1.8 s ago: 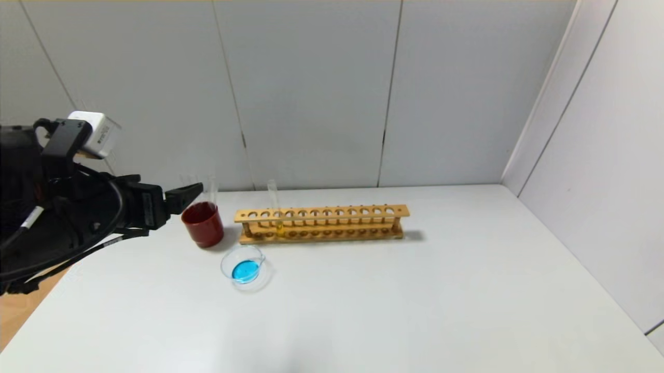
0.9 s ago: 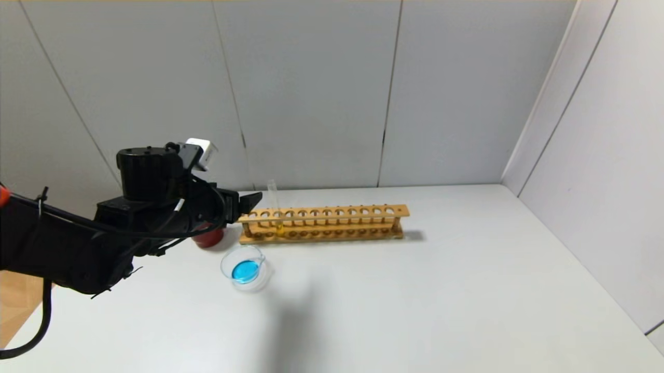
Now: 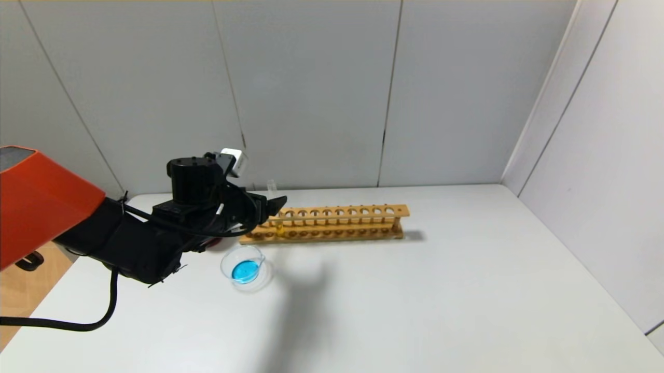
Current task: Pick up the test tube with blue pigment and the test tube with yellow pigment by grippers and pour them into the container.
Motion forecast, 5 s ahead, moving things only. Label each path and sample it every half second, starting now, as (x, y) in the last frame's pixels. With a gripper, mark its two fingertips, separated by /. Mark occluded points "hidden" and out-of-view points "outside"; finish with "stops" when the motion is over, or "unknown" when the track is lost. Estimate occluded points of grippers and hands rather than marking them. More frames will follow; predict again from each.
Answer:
test tube with yellow pigment: (276, 208) (276, 208) (276, 208) (276, 208) (276, 208) (266, 177) (237, 137) (189, 160) (177, 196) (175, 232) (176, 250)
robot's left gripper: (247, 192)/(284, 199) (254, 193)/(290, 200) (258, 195)/(292, 202) (272, 199)/(284, 201) (277, 198)/(282, 199) (268, 165)/(273, 167) (238, 118)/(245, 120) (191, 144)/(198, 149) (185, 194)/(191, 200) (195, 232)/(199, 239) (194, 238)/(196, 245)

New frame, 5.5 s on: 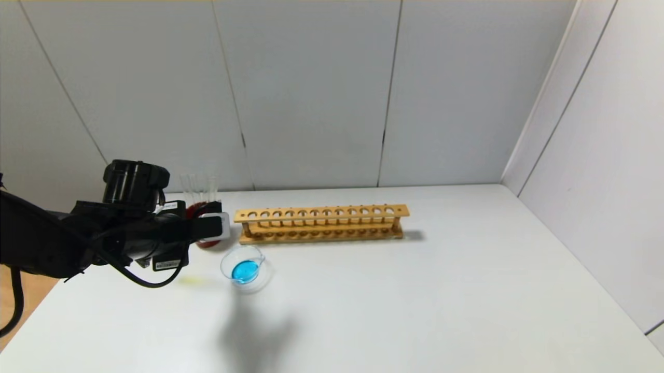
test tube with yellow pigment: (181, 241) (186, 240) (189, 238) (193, 236) (197, 235) (201, 236) (202, 237) (204, 238) (206, 239) (209, 239) (211, 238)
robot's left gripper: (196, 231)/(197, 238) (195, 234)/(195, 241) (199, 230)/(198, 237) (200, 231)/(199, 238) (203, 230)/(201, 237) (205, 231)/(203, 238) (205, 232)/(203, 239) (207, 233)/(205, 240) stops

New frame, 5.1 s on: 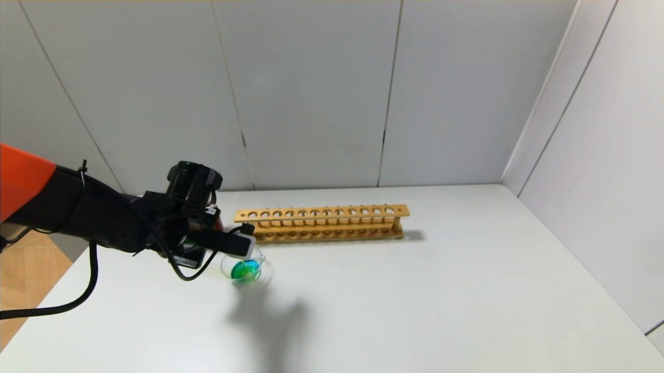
test tube with yellow pigment: (212, 238) (211, 234) (213, 234) (216, 233) (216, 230) (213, 227) (217, 228) (218, 228) (218, 233) (222, 233) (225, 233)
robot's left gripper: (211, 235)/(208, 241) (210, 230)/(208, 237) (212, 231)/(209, 238) (213, 231)/(209, 237) (212, 227)/(208, 234) (205, 221)/(201, 228) (208, 223)/(203, 229) (208, 222)/(203, 228) (205, 228)/(200, 234) (206, 224)/(201, 230) (213, 227)/(207, 233)

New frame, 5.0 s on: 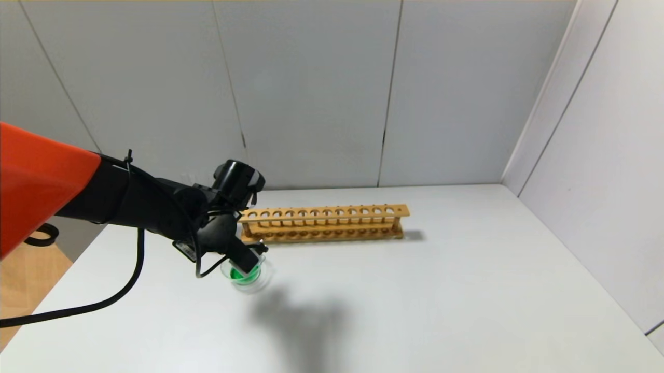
test tube with yellow pigment: (225, 233) (231, 233) (235, 233) (234, 233) (228, 230) (213, 207) (185, 167) (166, 162) (176, 171) (181, 180) (186, 189)
robot's left gripper: (213, 227)/(207, 233) (219, 224)/(213, 229) (220, 222)/(214, 227) (220, 223)/(214, 227) (219, 224)/(215, 232) (220, 193)/(227, 198) (167, 147)/(176, 147) (163, 144)/(170, 144) (174, 158)/(181, 157) (178, 170)/(184, 169) (182, 178)/(188, 177)

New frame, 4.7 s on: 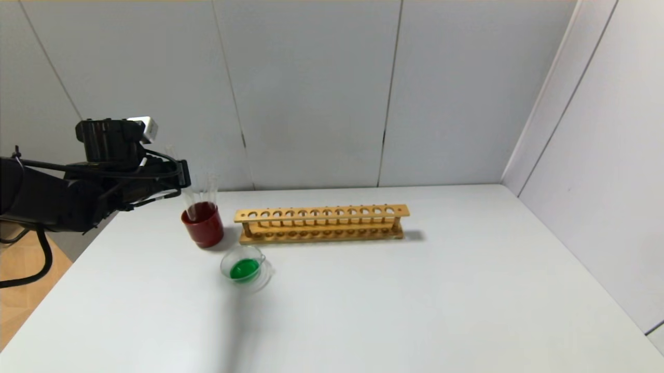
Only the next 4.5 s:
test tube with yellow pigment: (183, 183) (188, 192) (193, 197) (197, 202) stops
robot's left gripper: (179, 172)/(186, 171) (183, 179)/(189, 179) (176, 181)/(199, 178) (139, 145)/(188, 140) outside/(59, 80) outside outside outside outside outside

